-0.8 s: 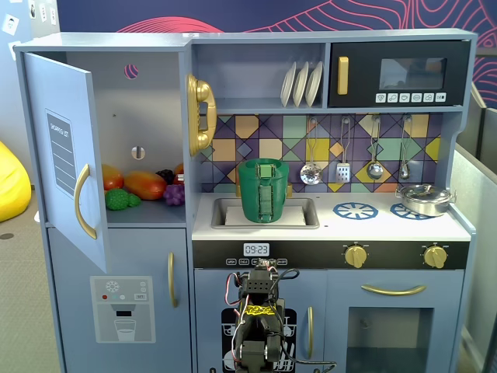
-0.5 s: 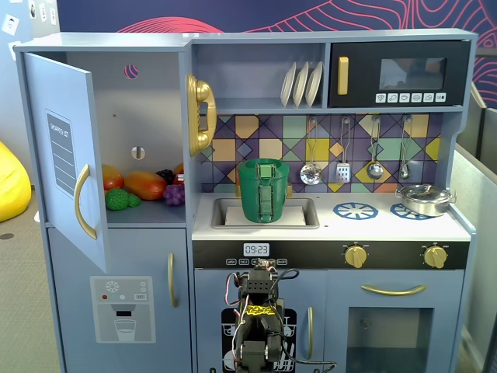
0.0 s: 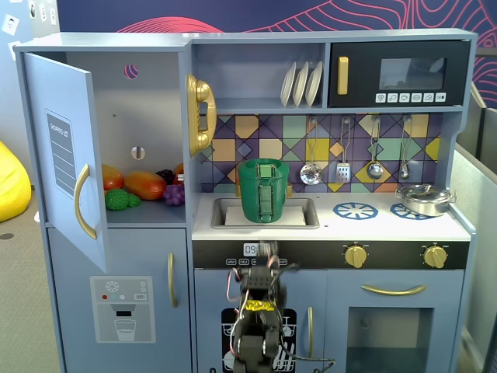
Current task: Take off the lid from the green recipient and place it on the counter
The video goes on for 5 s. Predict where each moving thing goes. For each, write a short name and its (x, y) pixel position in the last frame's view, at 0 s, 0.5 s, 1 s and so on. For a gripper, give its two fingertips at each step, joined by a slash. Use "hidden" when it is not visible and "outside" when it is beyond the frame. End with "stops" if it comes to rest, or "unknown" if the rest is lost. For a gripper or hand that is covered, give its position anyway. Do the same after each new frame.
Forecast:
green lid: (263, 169) (263, 169) (263, 169) (263, 169) (260, 161) (298, 145) (359, 179) (357, 191) (355, 203) (353, 215) (353, 215)
black robot gripper: (275, 269)/(262, 268) (282, 193)/(260, 190) (281, 173)/(260, 173) (273, 169)/(260, 169) (266, 163)/(254, 163) (299, 149)/(287, 148) (356, 182)/(342, 183) (333, 197)/(318, 197) (310, 212)/(294, 211) (287, 227)/(270, 225) (267, 274)/(259, 274)

